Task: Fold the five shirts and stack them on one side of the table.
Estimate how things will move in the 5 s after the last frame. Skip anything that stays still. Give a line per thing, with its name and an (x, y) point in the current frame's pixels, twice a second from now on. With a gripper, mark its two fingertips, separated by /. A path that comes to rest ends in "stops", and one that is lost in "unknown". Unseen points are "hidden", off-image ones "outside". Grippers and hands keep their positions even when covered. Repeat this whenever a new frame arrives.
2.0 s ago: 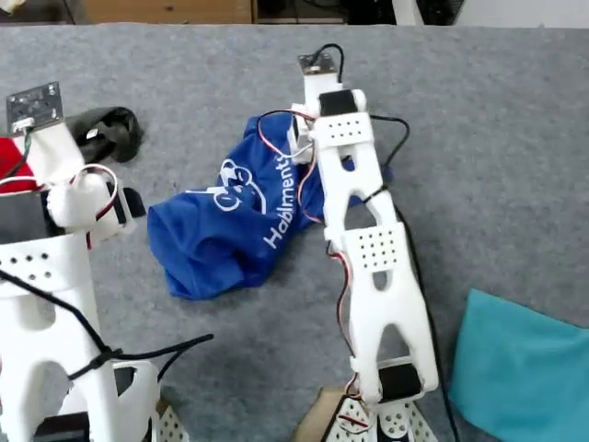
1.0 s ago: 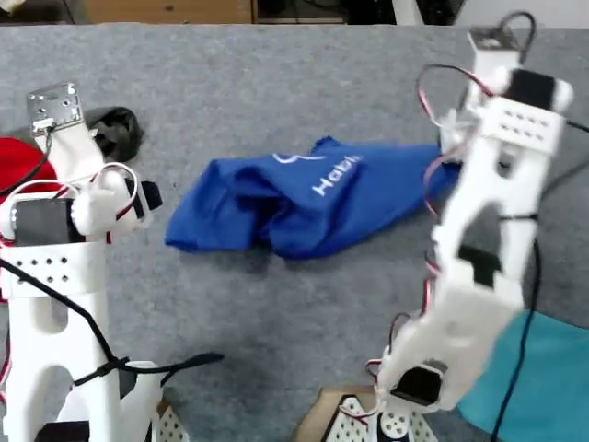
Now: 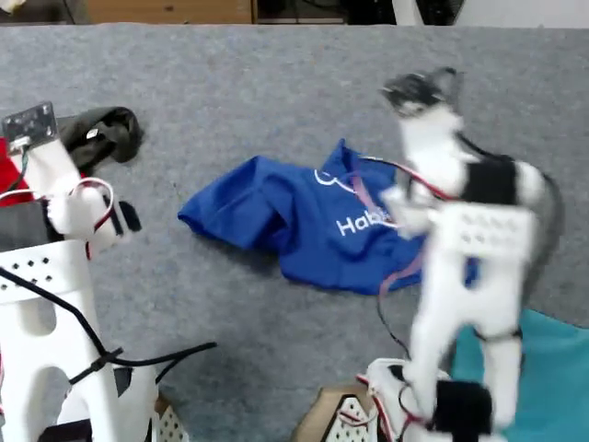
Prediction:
blue printed T-shirt: (339, 226) (339, 226) (341, 224) (355, 219) (382, 215) (410, 210) (421, 208) (421, 208) (421, 208) (415, 209) (405, 211)
left gripper: (121, 230)/(113, 243) (110, 269)/(102, 283) (99, 299)/(91, 313) (125, 295)/(117, 311) (202, 264)/(193, 283) (280, 233)/(270, 255) (325, 219)/(311, 244) (335, 222)/(321, 244) (334, 231)/(326, 245) (322, 233)/(316, 243) (303, 231)/(298, 241)
right gripper: (405, 214)/(423, 235) (357, 184)/(370, 195) (346, 165)/(355, 170) (390, 166)/(397, 170) (434, 172)/(441, 176) (478, 177)/(485, 182) (496, 180)/(502, 184) (496, 180)/(502, 184) (496, 180)/(502, 184) (492, 179)/(499, 183) (486, 177)/(493, 182)

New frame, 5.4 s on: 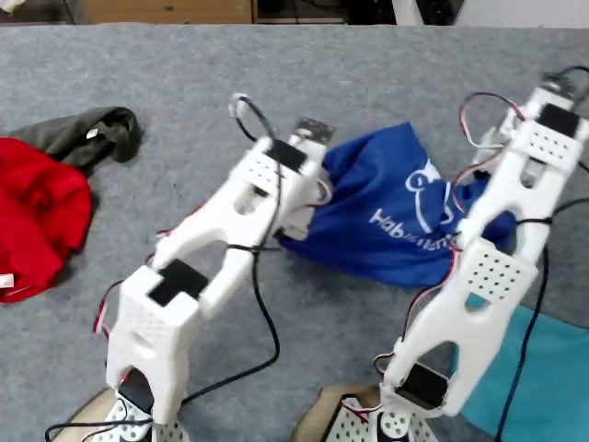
blue printed T-shirt: (398, 212) (354, 230) (311, 255) (287, 267) (289, 267) (287, 270) (288, 265) (293, 242) (294, 231) (296, 234) (305, 244)
left gripper: (287, 230)/(283, 239) (212, 249)/(207, 257) (127, 263)/(121, 272) (95, 284)/(89, 292) (107, 262)/(101, 271) (115, 243)/(110, 252) (125, 220)/(121, 230) (133, 192)/(130, 202) (137, 182)/(134, 191) (142, 187)/(139, 197) (150, 196)/(146, 204)
right gripper: (480, 176)/(488, 180) (454, 184)/(465, 195) (420, 152)/(434, 171) (341, 160)/(354, 176) (345, 180)/(353, 184) (369, 202)/(376, 206) (386, 197)/(393, 201) (377, 142)/(385, 146) (365, 142)/(375, 155) (373, 187)/(383, 198) (401, 230)/(410, 235)

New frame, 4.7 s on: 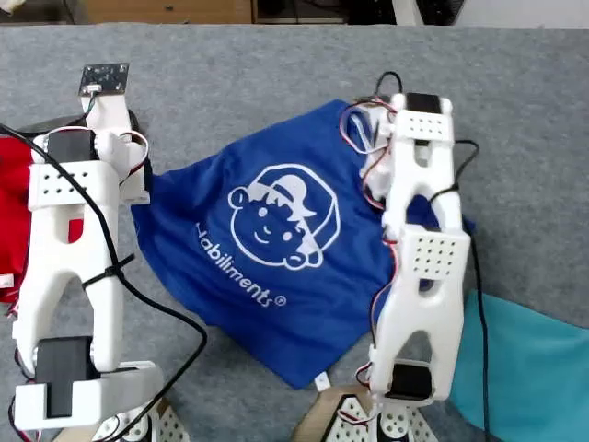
blue printed T-shirt: (296, 236) (310, 250) (325, 263) (332, 273) (333, 276) (333, 276) (332, 268) (330, 258) (332, 258) (333, 263) (329, 267)
left gripper: (145, 191)/(142, 200) (153, 199)/(149, 207) (153, 234)/(148, 241) (153, 268)/(148, 275) (154, 280)/(149, 287) (155, 279)/(149, 287) (159, 241)/(154, 249) (164, 194)/(160, 203) (171, 190)/(168, 199) (190, 203)/(186, 213) (188, 204)/(183, 213)
right gripper: (377, 204)/(387, 211) (416, 247)/(425, 252) (426, 294)/(434, 298) (427, 313)/(436, 317) (429, 258)/(444, 274) (365, 183)/(380, 198) (380, 163)/(392, 173) (419, 158)/(427, 162) (434, 167)/(441, 171) (411, 191)/(419, 194) (379, 214)/(387, 217)

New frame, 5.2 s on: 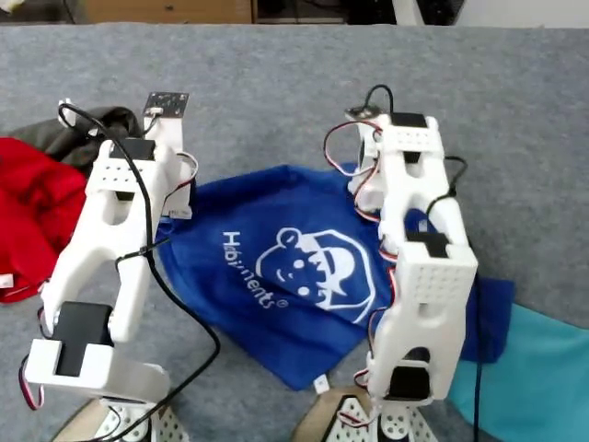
blue printed T-shirt: (327, 268) (330, 278) stops
left gripper: (187, 204)/(182, 214) (174, 227)/(168, 235) (141, 223)/(135, 231) (133, 221)/(128, 228) (133, 221)/(128, 228) (136, 227)/(131, 234) (141, 227)/(135, 234) (148, 227)/(143, 234) stops
right gripper: (366, 223)/(374, 227) (365, 265)/(373, 268) (364, 252)/(375, 259) (367, 214)/(380, 221) (372, 172)/(385, 180) (372, 188)/(381, 192) (375, 187)/(383, 190) (376, 175)/(387, 181) (377, 165)/(392, 173) (378, 170)/(393, 177) (377, 175)/(390, 181)

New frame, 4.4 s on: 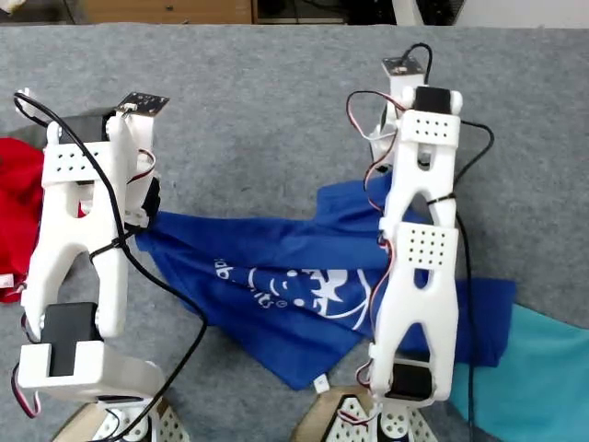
blue printed T-shirt: (331, 281) (331, 281) (331, 281) (331, 280) (332, 274) (332, 261) (329, 225) (320, 160) (310, 133) (330, 162) (319, 165)
left gripper: (148, 227)/(143, 234) (148, 227)/(143, 234) (148, 227)/(143, 234) (148, 227)/(143, 234) (148, 226)/(143, 233) (149, 217)/(143, 224) (142, 168)/(137, 177) (108, 93)/(104, 104) (45, 52)/(38, 63) (8, 75)/(5, 87) (25, 80)/(23, 92)
right gripper: (378, 169)/(394, 176) (378, 174)/(390, 180) (377, 179)/(387, 184) (379, 179)/(387, 183) (388, 164)/(396, 167) (403, 133)/(410, 137) (423, 80)/(432, 83) (463, 19)/(475, 20) (522, 3)/(539, 3) (575, 85)/(581, 92) (542, 79)/(547, 86)

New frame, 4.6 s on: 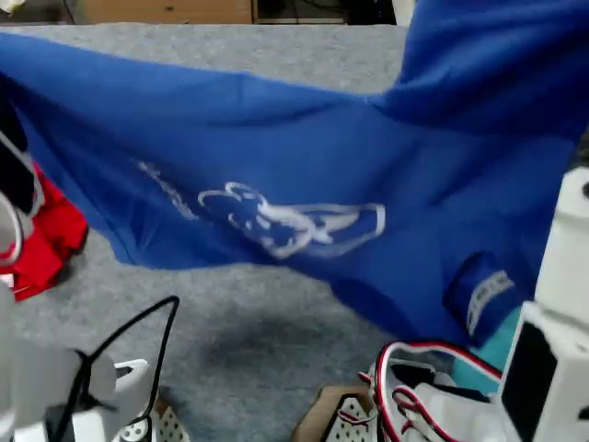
blue printed T-shirt: (336, 170) (314, 164) (293, 158) (271, 152) (279, 175) (286, 199) (293, 218) (286, 205) (276, 170) (280, 190) (286, 212)
left gripper: (2, 83)/(0, 95) (31, 80)/(28, 91) (60, 77)/(56, 87) (89, 74)/(85, 84) (108, 110)/(103, 121) (126, 146)/(122, 157) (140, 191)/(136, 202) (137, 156)/(133, 166) (129, 84)/(124, 94) (135, 129)/(131, 139) (149, 203)/(145, 213)
right gripper: (585, 106)/(587, 115) (531, 72)/(536, 79) (477, 38)/(484, 43) (423, 4)/(433, 6) (435, 45)/(443, 48) (446, 87)/(453, 90) (448, 121)/(455, 124) (431, 105)/(438, 108) (421, 29)/(430, 33) (411, 82)/(419, 85) (406, 133)/(414, 137)

